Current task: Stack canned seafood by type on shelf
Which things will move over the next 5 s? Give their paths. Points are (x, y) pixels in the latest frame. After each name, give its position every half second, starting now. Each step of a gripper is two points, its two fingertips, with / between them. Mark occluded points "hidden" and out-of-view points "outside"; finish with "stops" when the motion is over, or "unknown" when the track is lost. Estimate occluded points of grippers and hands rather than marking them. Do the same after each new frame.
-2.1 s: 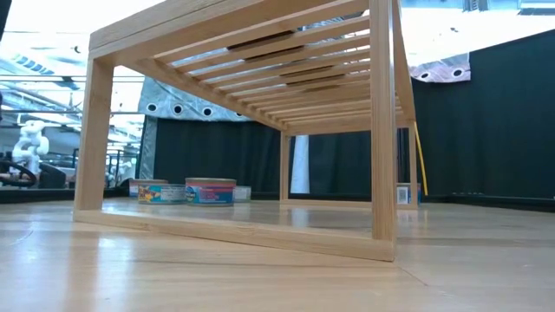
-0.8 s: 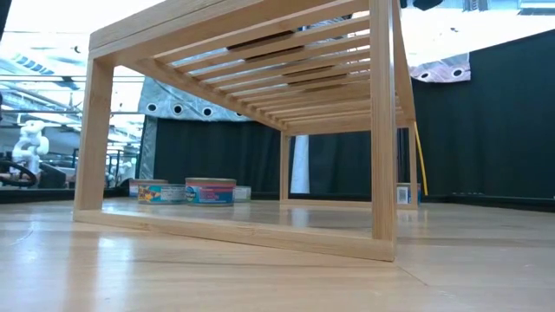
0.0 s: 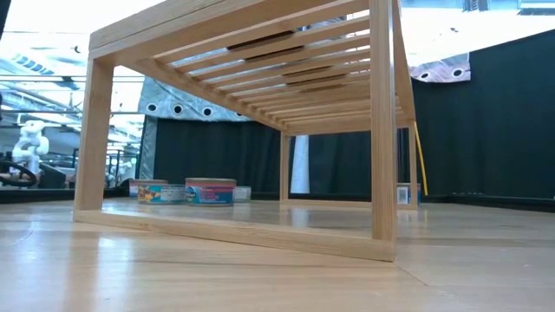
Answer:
left gripper: outside outside outside outside outside (217, 82)/(229, 84) (215, 119)/(225, 118) (214, 159)/(223, 155) (214, 179)/(224, 174) (215, 185)/(224, 181) (215, 188)/(224, 183)
right gripper: outside outside outside outside outside (428, 36)/(423, 16) (428, 37)/(420, 22) (428, 37)/(417, 26) stops

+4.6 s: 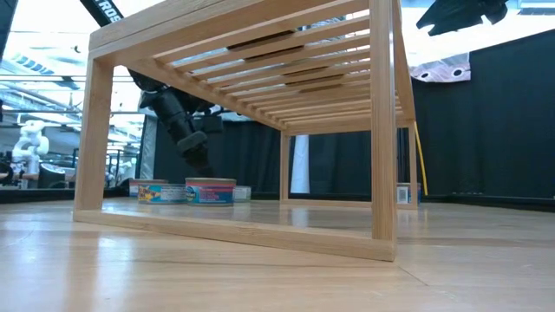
green and white can: (232, 194) (233, 194) (234, 194) (233, 194) (228, 193) (211, 186) (203, 181) stops
left gripper: (215, 186)/(225, 182) (215, 188)/(224, 184) (216, 189)/(224, 185) (215, 191)/(223, 187) (209, 193)/(218, 190) (195, 195)/(207, 191) (183, 188)/(195, 184) (183, 161)/(197, 158) (187, 148)/(205, 149) (185, 155)/(208, 156) (191, 158)/(216, 156)

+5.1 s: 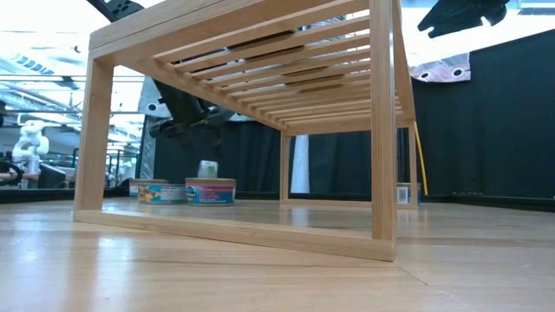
left gripper: (193, 158)/(218, 156) (199, 169)/(216, 168) (196, 158)/(206, 157) (196, 161)/(212, 158) (199, 168)/(218, 161) (198, 181)/(220, 171) outside outside outside outside outside

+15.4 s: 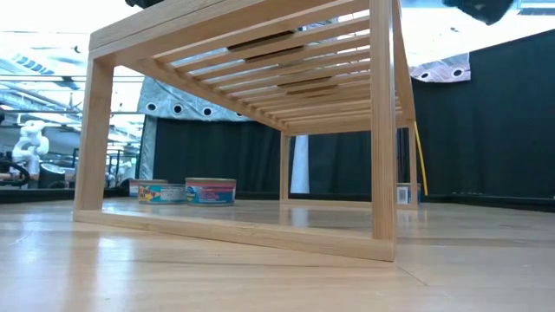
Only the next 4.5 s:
teal seafood can: (162, 194) (162, 194) (162, 194) (162, 194) (162, 194) (157, 184) (152, 179) (147, 179) stops
left gripper: outside (155, 107)/(160, 104) (141, 154)/(148, 152) (133, 168)/(139, 165) (138, 179)/(145, 176) (127, 191)/(136, 187) (123, 180)/(132, 177) (129, 136)/(136, 133) (128, 128)/(146, 124) (123, 145)/(159, 138)

